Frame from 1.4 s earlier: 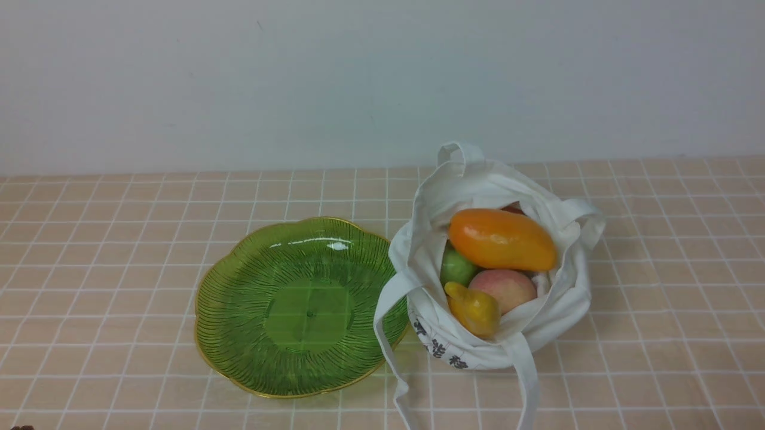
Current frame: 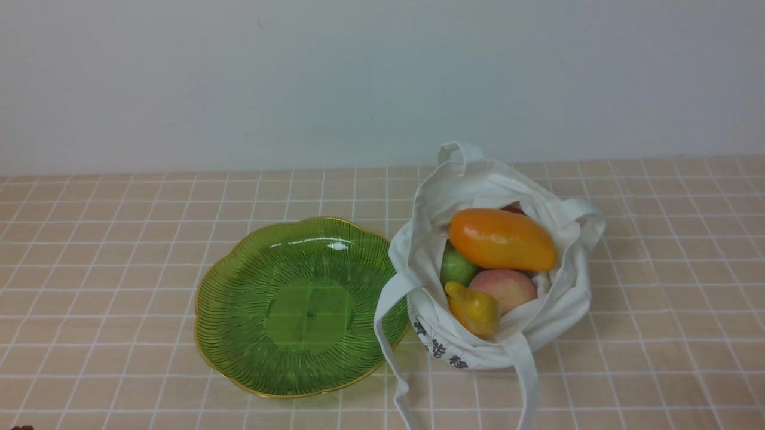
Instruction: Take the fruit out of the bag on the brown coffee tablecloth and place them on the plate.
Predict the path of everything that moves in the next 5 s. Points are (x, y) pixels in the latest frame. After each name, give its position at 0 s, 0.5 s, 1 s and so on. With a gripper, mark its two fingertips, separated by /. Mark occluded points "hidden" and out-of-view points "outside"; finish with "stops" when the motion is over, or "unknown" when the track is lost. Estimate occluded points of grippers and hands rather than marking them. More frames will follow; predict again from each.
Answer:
yellow banana: (473, 311) (473, 311) (473, 311) (473, 311) (473, 311) (474, 291) (482, 205) (399, 194) (319, 291) (306, 312) (297, 311)
robot's right gripper: outside outside (704, 394)/(705, 394) (503, 319)/(508, 316) (449, 309)/(488, 271) (462, 309)/(483, 289) (489, 181)/(517, 161) (320, 188)/(348, 174) (303, 271)/(350, 242) (358, 117)/(400, 87) (707, 47)/(708, 46)

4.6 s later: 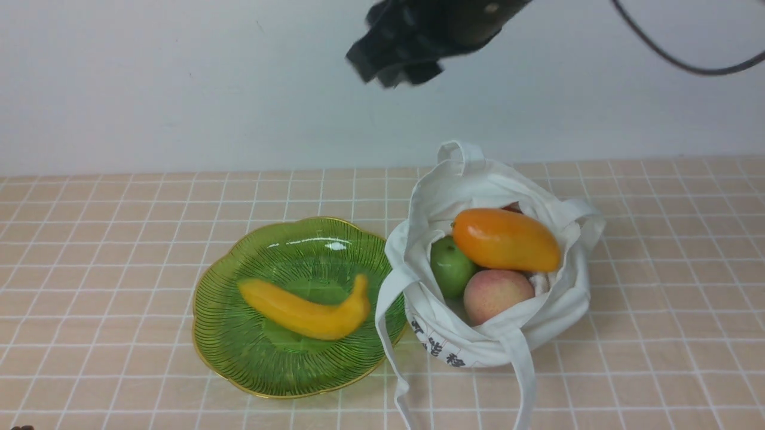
robot's right gripper: (387, 66)/(415, 47) outside (726, 265)/(726, 265) (719, 291)/(719, 291) (755, 312)/(755, 312) outside outside stops

